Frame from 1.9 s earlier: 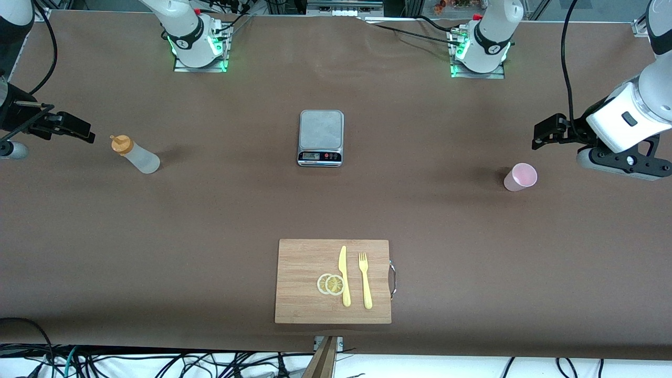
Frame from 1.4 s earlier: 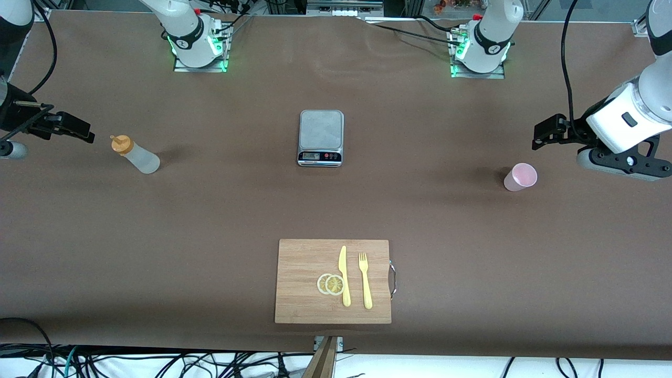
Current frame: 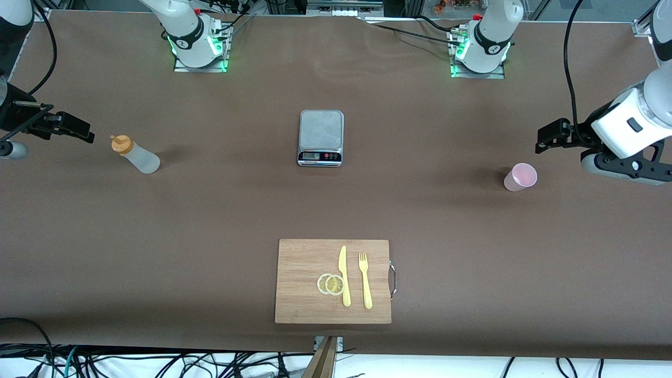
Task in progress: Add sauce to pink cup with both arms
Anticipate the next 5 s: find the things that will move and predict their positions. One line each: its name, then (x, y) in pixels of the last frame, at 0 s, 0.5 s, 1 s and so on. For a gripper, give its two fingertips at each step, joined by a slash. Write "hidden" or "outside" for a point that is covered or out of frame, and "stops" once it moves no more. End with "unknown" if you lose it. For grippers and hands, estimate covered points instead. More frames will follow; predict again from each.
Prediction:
pink cup: (521, 176) (521, 176) (521, 176) (521, 176) (521, 176) (521, 176) (521, 176) (520, 175) (514, 178) (472, 171) (396, 148)
robot's left gripper: (539, 150)/(579, 158) (547, 160)/(587, 166) (554, 172)/(591, 174) (541, 180)/(572, 184) (532, 171)/(562, 175) (530, 170)/(559, 175) (523, 169)/(549, 174) (523, 172)/(538, 174) (529, 176)/(530, 176) (485, 177)/(486, 178) (405, 145)/(407, 145)

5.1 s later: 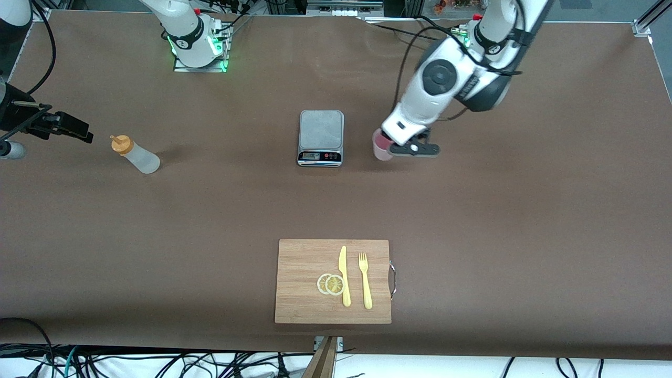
pink cup: (384, 145) (348, 131) (319, 120) stops
robot's left gripper: (395, 140)/(396, 140) (345, 120)/(346, 120) (330, 116)/(331, 116) (331, 121)/(333, 121) (318, 123)/(338, 122) (331, 124)/(363, 120) (445, 160)/(480, 157) (554, 155)/(590, 154) (555, 145)/(593, 146) (554, 146)/(592, 148) (547, 147)/(586, 149)
robot's right gripper: (49, 136)/(89, 139) (50, 136)/(90, 140) (53, 139)/(92, 143) (66, 153)/(98, 141) (78, 148)/(91, 120) (107, 148)/(109, 119) (121, 157)/(121, 129) (126, 157)/(125, 130) (130, 163)/(129, 136) (143, 167)/(140, 140) (149, 167)/(146, 143)

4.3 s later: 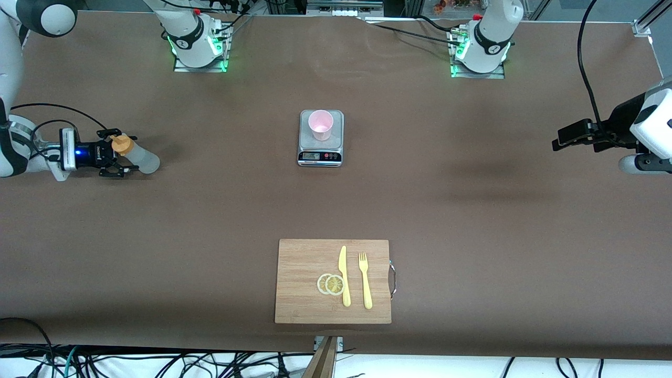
sauce bottle with orange cap: (138, 155) (138, 157) (138, 158) (142, 160) (150, 162) (173, 161) (219, 155) (259, 135) (270, 126) (274, 121) (275, 120)
robot's right gripper: (138, 165)/(136, 139) (147, 168)/(144, 141) (151, 166)/(148, 147) (153, 162)/(152, 155) (159, 164)/(156, 156) (187, 168)/(185, 160) (224, 157)/(223, 150) (254, 139)/(254, 132) (265, 130)/(265, 123) (273, 125)/(273, 118) (273, 125)/(273, 118)

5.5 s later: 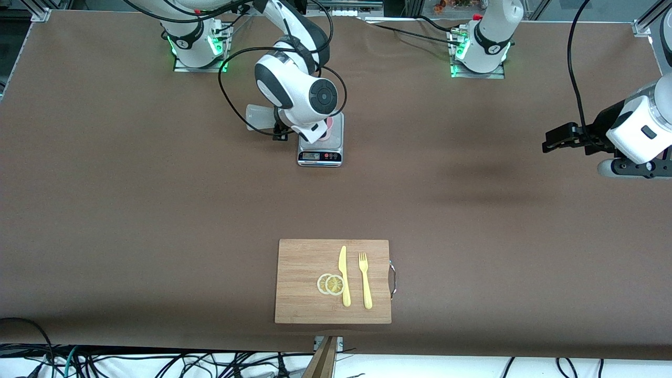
sauce bottle with orange cap: (275, 120) (270, 127) (252, 143) (203, 155) (169, 153) (170, 157) stops
robot's right gripper: (273, 125)/(273, 118) (272, 131)/(273, 124) (256, 148)/(255, 140) (213, 158)/(212, 151) (185, 151)/(183, 144) (186, 155)/(185, 149) (185, 163)/(183, 152) (171, 172)/(164, 145) (138, 164)/(128, 136) (106, 161)/(108, 129) (105, 162)/(126, 137)

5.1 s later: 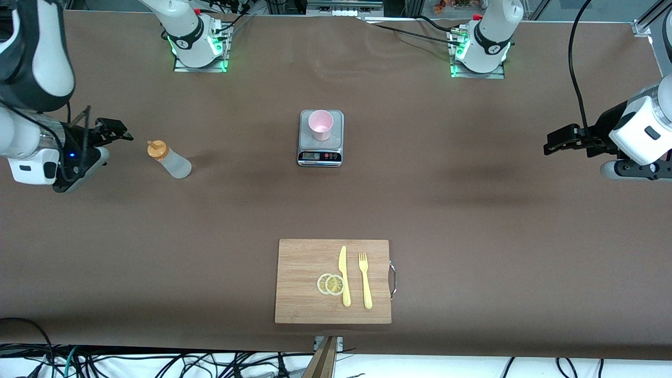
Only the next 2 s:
robot's right gripper: (104, 161)/(129, 138) (81, 139)/(118, 134) (32, 118)/(76, 119) (33, 126)/(74, 130) (36, 127)/(76, 131)

